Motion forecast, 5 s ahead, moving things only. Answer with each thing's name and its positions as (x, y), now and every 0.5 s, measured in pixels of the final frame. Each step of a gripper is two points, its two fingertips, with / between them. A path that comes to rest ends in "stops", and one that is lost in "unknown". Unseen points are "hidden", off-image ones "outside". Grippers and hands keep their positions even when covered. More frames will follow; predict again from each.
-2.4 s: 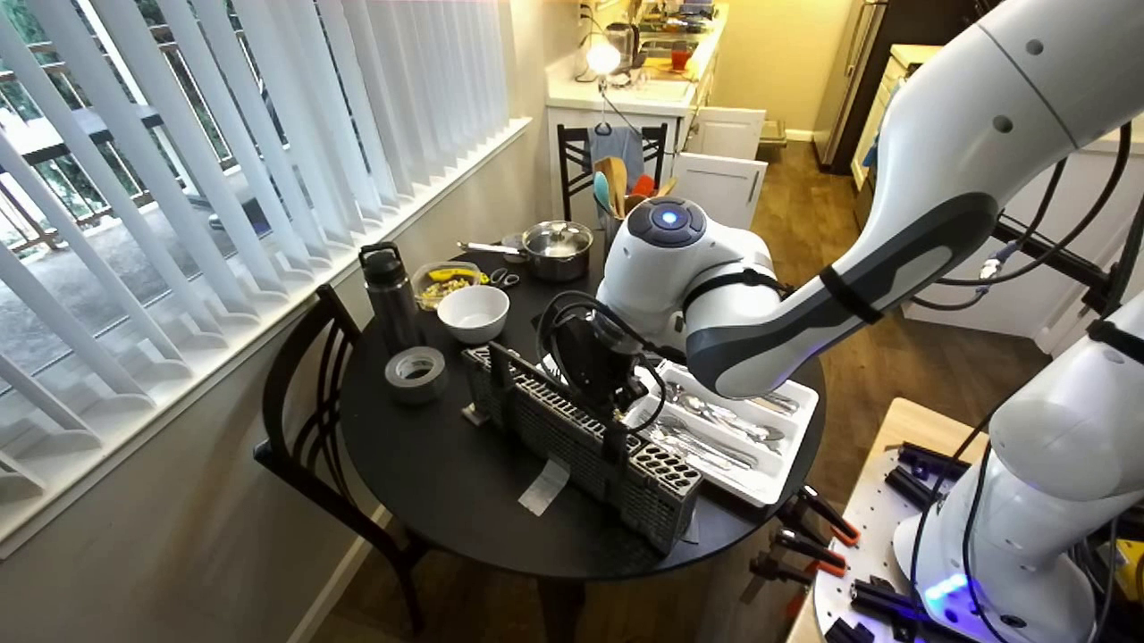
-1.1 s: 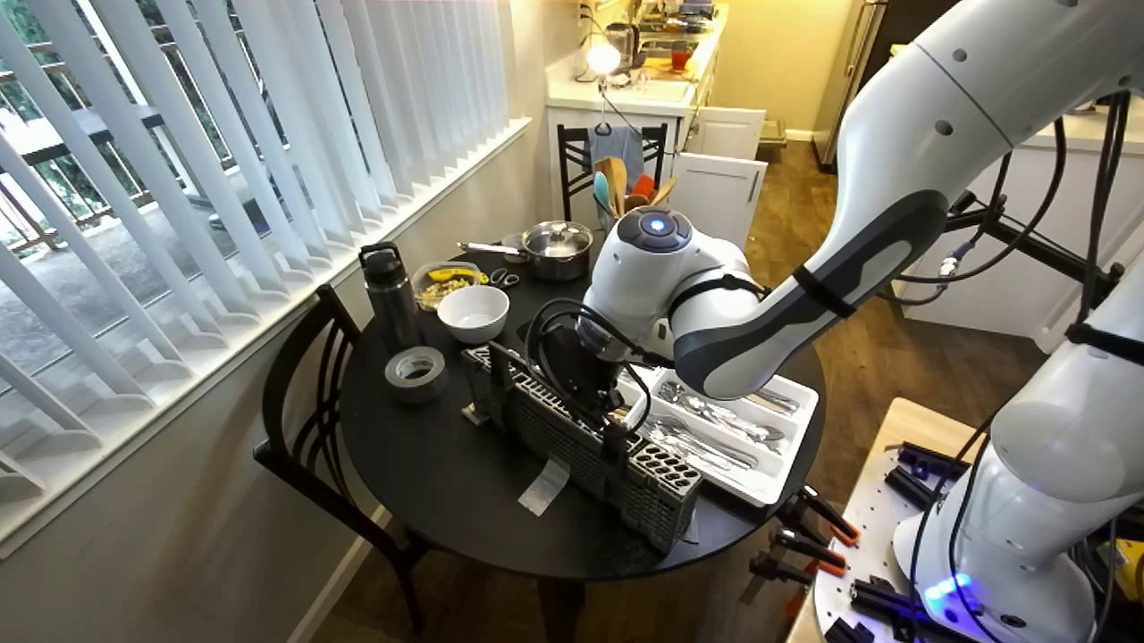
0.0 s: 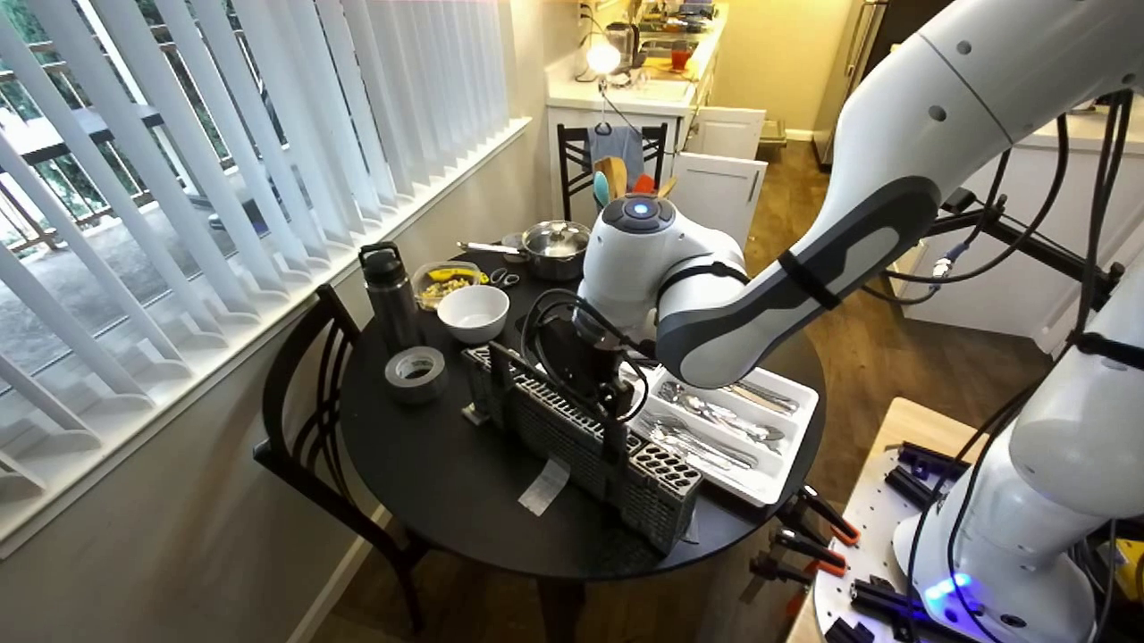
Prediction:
gripper: (601, 414)/(571, 372) (634, 375)/(595, 341) (653, 356)/(606, 334) (614, 363)/(578, 328) (607, 334)/(578, 291) (640, 342)/(612, 299) (646, 385)/(616, 343) (626, 408)/(594, 368) (612, 406)/(590, 381) (601, 394)/(597, 389) (594, 385)/(588, 379)

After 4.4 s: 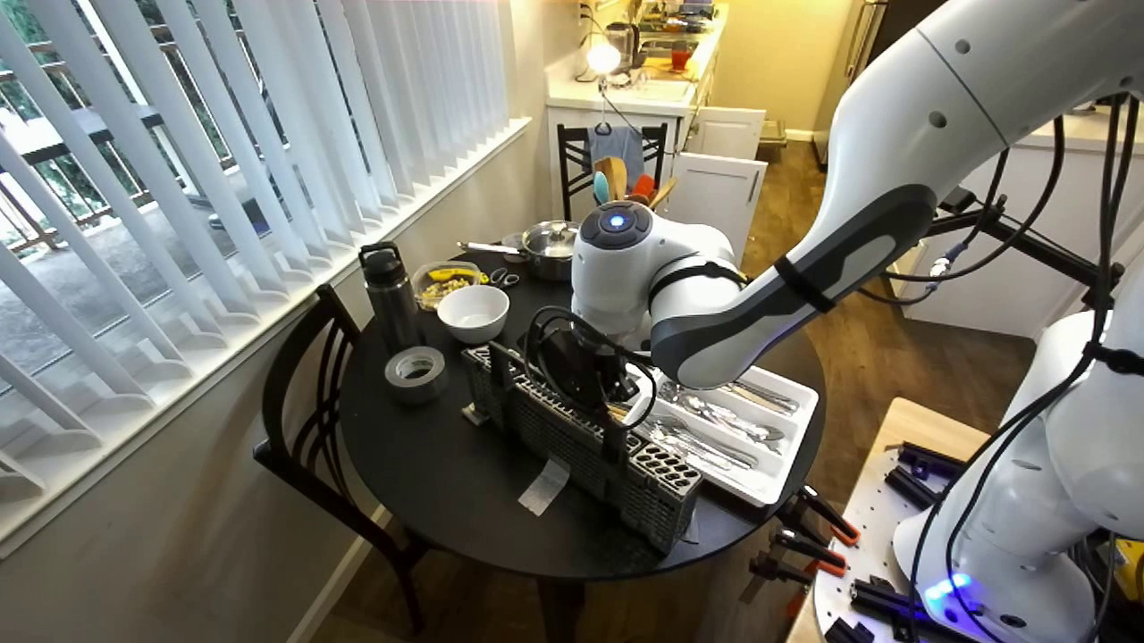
metal spoon: hidden hidden hidden hidden hidden hidden (588, 418) (587, 407) (585, 395) (586, 371) (587, 355)
gripper: (603, 397)/(595, 388) (593, 385)/(591, 383) (598, 387)/(581, 364) (606, 400)/(582, 357) (608, 419)/(583, 375) (602, 420)/(587, 394) (585, 399)/(581, 394) (576, 383)/(574, 380) (577, 359)/(575, 354) (585, 330)/(583, 326) (588, 321)/(586, 317)

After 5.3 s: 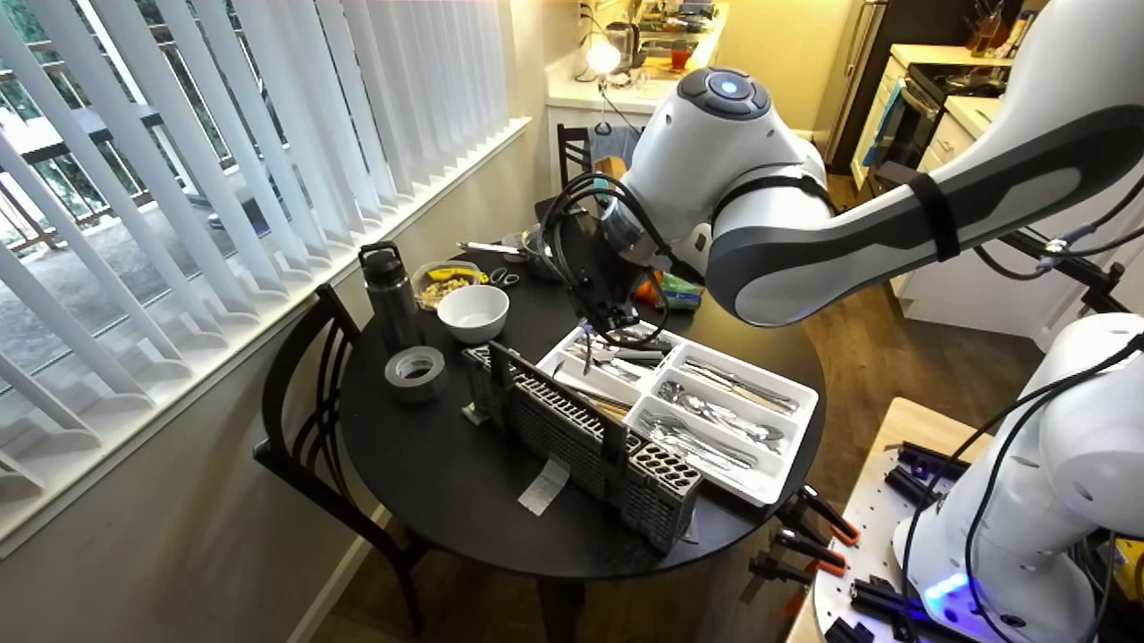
metal spoon: (588, 347) (627, 347) (666, 347) (703, 347) (708, 362) (731, 382) (733, 384) (734, 388) (730, 402) (724, 415) (724, 416)
gripper: (591, 317)/(589, 313) (636, 304)/(634, 300) (689, 282)/(688, 279) (692, 309)/(691, 306) (692, 322)/(691, 319) (711, 346)/(710, 343) (716, 348)/(715, 346) (711, 357)/(711, 354) (703, 363)/(703, 360) (696, 369)/(695, 353) (676, 347)/(666, 319)

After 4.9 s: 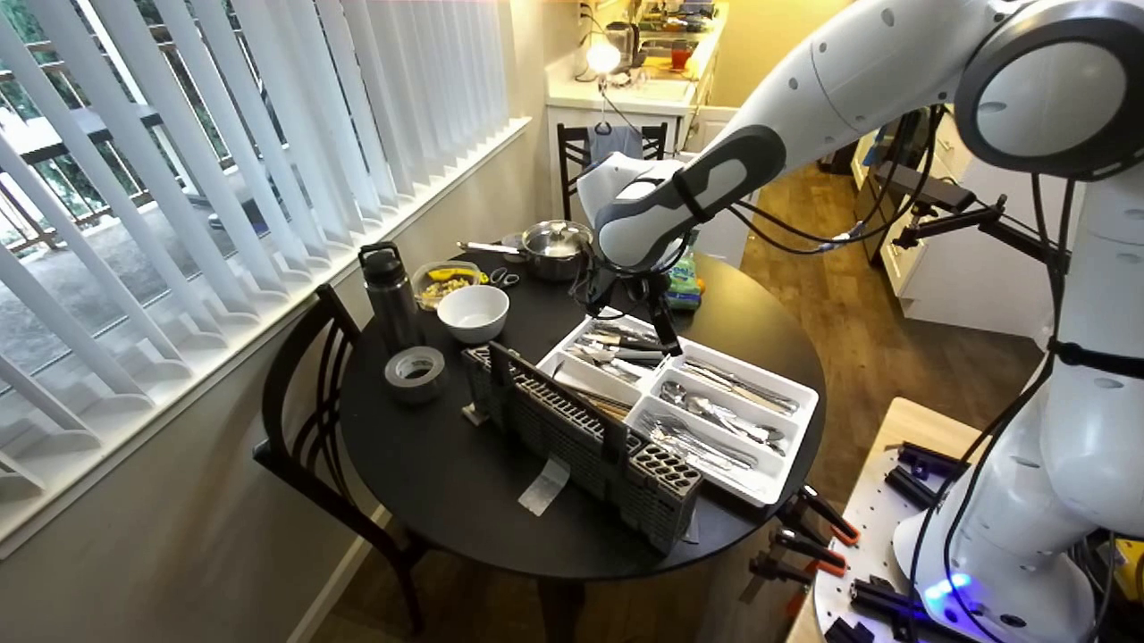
gripper: (679, 354)/(673, 329) (684, 336)/(660, 306) (697, 311)/(654, 286) (698, 305)/(650, 282) (670, 304)/(620, 280) (679, 316)/(626, 300) (656, 328)/(605, 314) (652, 329)/(601, 315) (609, 371)/(561, 353) (581, 388)/(534, 375) (574, 381)/(527, 368)

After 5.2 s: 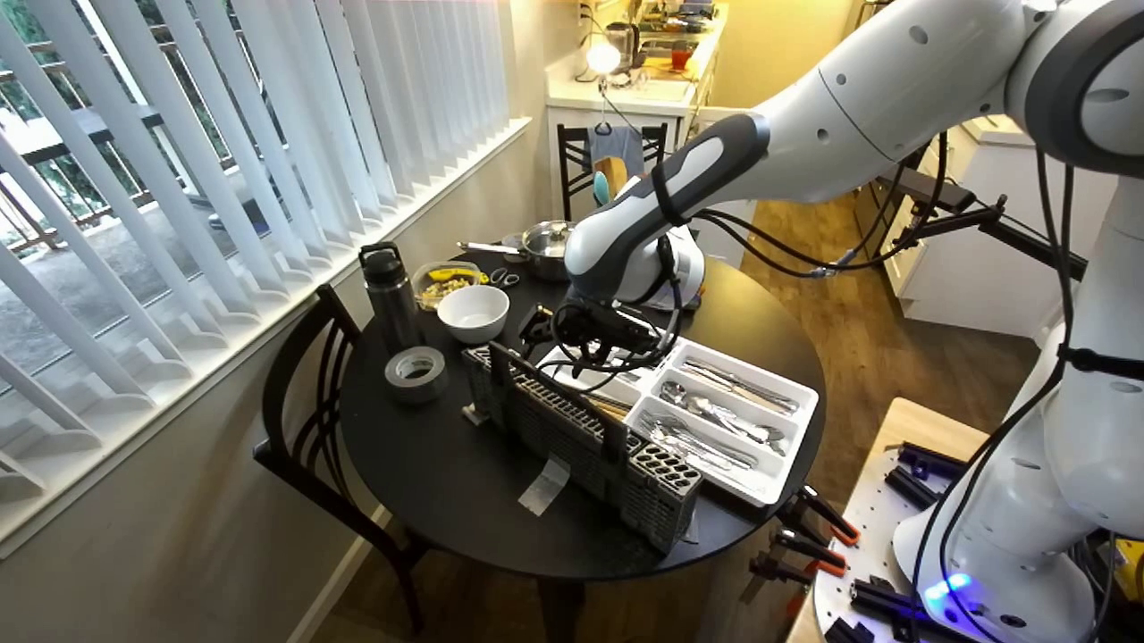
metal fork: (554, 395) (554, 395) (554, 395) (553, 394) (553, 392) (552, 386) (548, 376) (559, 367) (569, 349) (586, 331) (612, 338)
gripper: (572, 375)/(526, 360) (571, 377)/(529, 363) (558, 377)/(538, 370) (548, 374)/(547, 373) (551, 359)/(550, 358) (551, 361)/(550, 359) (549, 347)/(548, 345) (569, 336)/(568, 335) (565, 320)/(564, 318) (572, 291)/(571, 289) (647, 298)/(646, 297)

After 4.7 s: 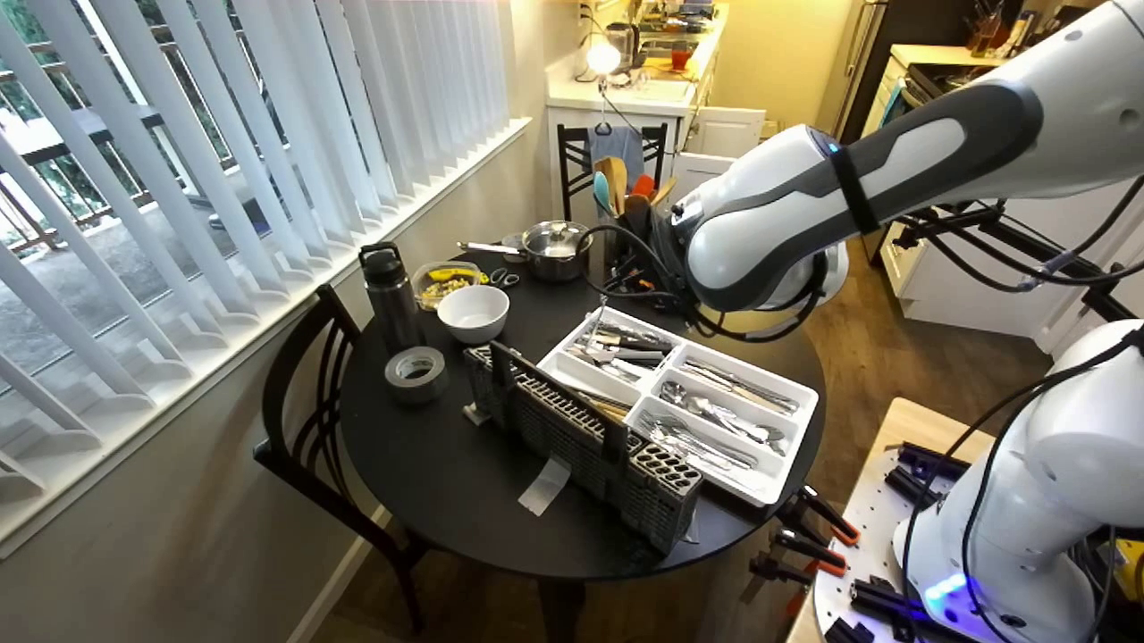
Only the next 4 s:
metal fork: (595, 323) (627, 350) (658, 377) (682, 400) (690, 417) (702, 431) (716, 453) stops
gripper: (606, 288)/(605, 287) (655, 311)/(654, 310) (653, 329)/(651, 328) (664, 360)/(662, 359) (665, 380)/(664, 379) (681, 397)/(679, 396) (688, 406)/(682, 405) (678, 392)/(652, 386) (667, 338)/(623, 323)

